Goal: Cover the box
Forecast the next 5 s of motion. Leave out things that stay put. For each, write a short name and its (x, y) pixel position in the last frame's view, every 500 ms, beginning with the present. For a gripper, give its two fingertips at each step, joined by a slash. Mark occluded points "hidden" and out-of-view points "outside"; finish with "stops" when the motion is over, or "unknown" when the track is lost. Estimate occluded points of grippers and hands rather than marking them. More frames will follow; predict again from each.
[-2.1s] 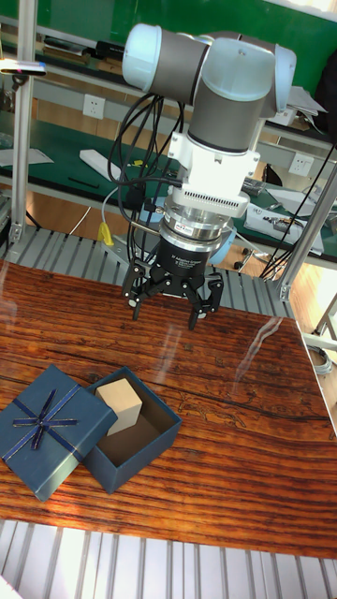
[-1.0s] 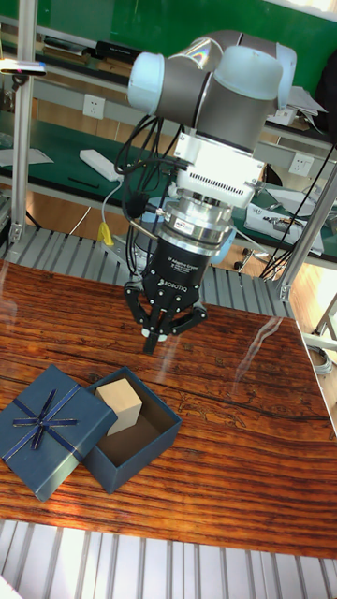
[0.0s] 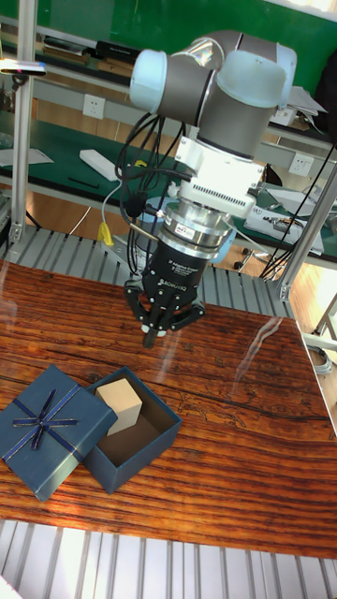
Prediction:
black two-finger gripper: (145, 347)/(150, 348) (133, 354)/(138, 355) (131, 360)/(136, 361) (137, 365)/(142, 367) (124, 363)/(162, 366) (112, 349)/(155, 355) (100, 336)/(148, 345) (94, 342)/(146, 353) (95, 355)/(146, 365) (95, 361)/(145, 370) (95, 363)/(144, 373)

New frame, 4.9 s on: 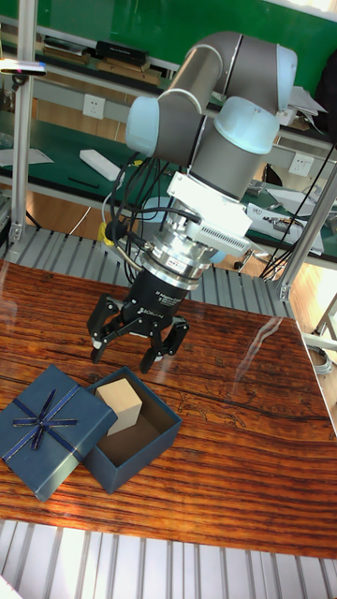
black two-finger gripper: (95, 363)/(144, 373) (98, 364)/(147, 373) (101, 365)/(150, 374) (102, 362)/(147, 370) (102, 359)/(145, 366) (100, 368)/(143, 375) (97, 377)/(141, 383) (90, 384)/(136, 392) (84, 391)/(131, 401) (75, 396)/(121, 406) (67, 401)/(111, 409)

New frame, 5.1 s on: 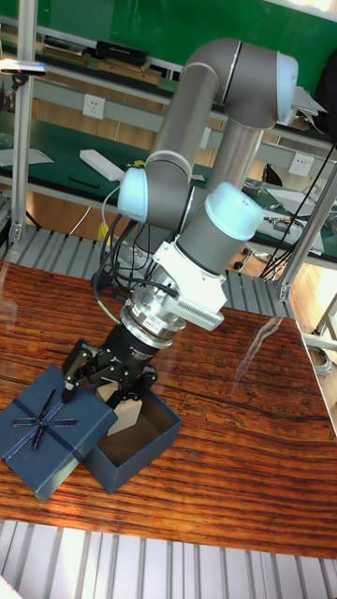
blue box lid with ribbon: (48, 431) (49, 428) (49, 424) (49, 420) (46, 428) (43, 436) (40, 444) (38, 445) (37, 447) (36, 447) (43, 441)
black two-finger gripper: (65, 402)/(109, 410) (65, 397)/(106, 404) (66, 391)/(102, 397) (66, 385)/(98, 390) (67, 388)/(99, 395) (69, 392)/(99, 400) (71, 395)/(100, 405) (63, 403)/(93, 411) (56, 411)/(87, 417) (52, 415)/(84, 420) (59, 406)/(89, 412)

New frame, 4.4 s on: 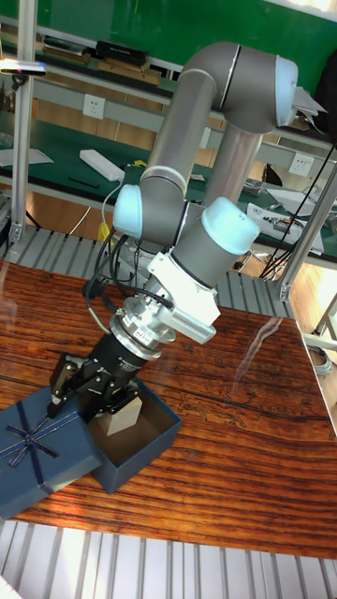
blue box lid with ribbon: (35, 448) (41, 442) (47, 436) (51, 432) (44, 436) (37, 440) (36, 441) (35, 441) (32, 440) (35, 437) (54, 432)
blue open box: (124, 431) (121, 434) (119, 438) (116, 441) stops
wooden block: (117, 406) (118, 409) (119, 413) (119, 416) stops
black two-finger gripper: (51, 417)/(83, 422) (58, 408)/(88, 414) (65, 398)/(92, 406) (70, 393)/(96, 402) (68, 403)/(97, 412) (65, 413)/(98, 422) (60, 418)/(93, 427) (55, 421)/(87, 428) (54, 422)/(83, 426) (55, 417)/(81, 422) (69, 402)/(97, 405)

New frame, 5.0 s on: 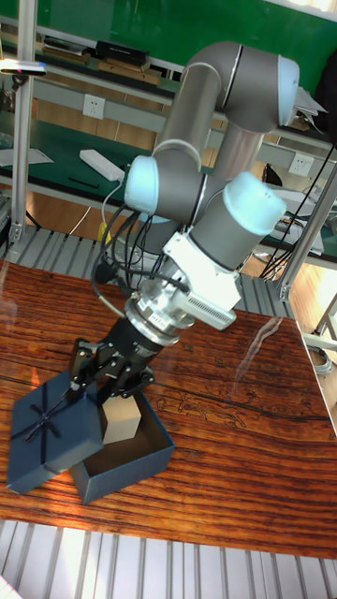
blue box lid with ribbon: (54, 432) (62, 427) (71, 422) (77, 418) (92, 425) (106, 431) (117, 436) (116, 434) (104, 427) (91, 419) (86, 414)
blue open box: (116, 441) (123, 441) (129, 441) (134, 441) (142, 442) (150, 444) (157, 445) stops
wooden block: (119, 416) (125, 416) (131, 417) (136, 417) (144, 419) (152, 420) (159, 422) stops
black two-finger gripper: (69, 402)/(97, 405) (78, 396)/(103, 399) (86, 390)/(109, 394) (92, 386)/(114, 389) (105, 391)/(127, 394) (117, 397)/(139, 400) (127, 401)/(149, 404) (127, 400)/(149, 403) (117, 394)/(138, 398) (107, 389)/(126, 393) (102, 387)/(121, 390)

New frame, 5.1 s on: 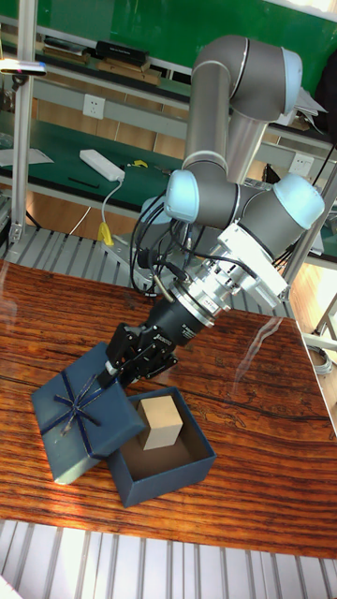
blue box lid with ribbon: (85, 414) (97, 414) (109, 413) (121, 414) (129, 420) (138, 426) (143, 426) (143, 418) (141, 415) (136, 419) (128, 450)
blue open box: (158, 445) (162, 445) (166, 444) (169, 444) (170, 443) (172, 442) (174, 438) (176, 427) (176, 422) (177, 420) (178, 433)
wooden block: (160, 422) (163, 421) (166, 420) (168, 420) hidden hidden hidden (173, 408) (173, 406) (174, 404) (177, 411)
black two-finger gripper: (102, 386)/(120, 389) (113, 385)/(132, 388) (125, 384)/(143, 387) (135, 384)/(154, 387) (144, 388)/(162, 389) (152, 391)/(171, 391) (158, 391)/(177, 391) (160, 387)/(180, 389) (157, 384)/(177, 387) (154, 382)/(174, 385) (156, 382)/(182, 389)

